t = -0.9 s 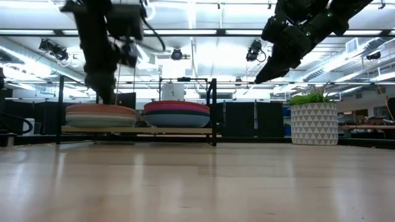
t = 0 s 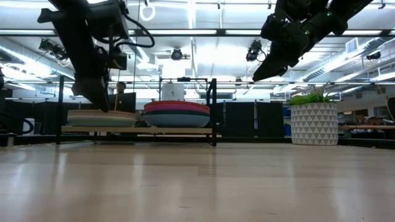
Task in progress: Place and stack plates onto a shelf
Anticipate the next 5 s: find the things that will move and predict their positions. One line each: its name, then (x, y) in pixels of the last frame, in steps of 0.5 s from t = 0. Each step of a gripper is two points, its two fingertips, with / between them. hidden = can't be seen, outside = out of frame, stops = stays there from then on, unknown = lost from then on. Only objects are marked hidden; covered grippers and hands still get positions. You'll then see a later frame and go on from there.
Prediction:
robot's left gripper: (108, 104)/(107, 111) (133, 84)/(132, 87) (108, 66)/(104, 64) (100, 58)/(96, 54) (99, 60)/(94, 58) (100, 53)/(95, 50) stops
robot's right gripper: (254, 76)/(253, 80) (257, 72)/(255, 76) (264, 63)/(264, 67) (282, 70)/(281, 75) stops

